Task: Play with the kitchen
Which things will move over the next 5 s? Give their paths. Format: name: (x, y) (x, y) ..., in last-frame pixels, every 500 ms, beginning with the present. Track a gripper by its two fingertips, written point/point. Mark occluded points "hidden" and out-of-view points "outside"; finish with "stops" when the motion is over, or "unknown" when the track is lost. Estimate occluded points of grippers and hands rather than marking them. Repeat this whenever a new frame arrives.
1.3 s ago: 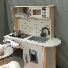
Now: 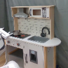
white robot gripper: (4, 29)/(11, 33) (3, 26)/(8, 30) (1, 23)/(4, 27) (0, 21)/(1, 25) outside outside outside outside outside outside outside

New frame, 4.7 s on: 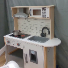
white toy oven door with window: (3, 57) (3, 57) (3, 57) (3, 57) (3, 57) (3, 58) (3, 58) (5, 58) (7, 59) (10, 59) (12, 58)
white robot gripper: outside outside outside outside outside outside outside (3, 56)/(4, 64) (5, 56)/(6, 64) (9, 54)/(9, 62) (13, 53)/(13, 60)

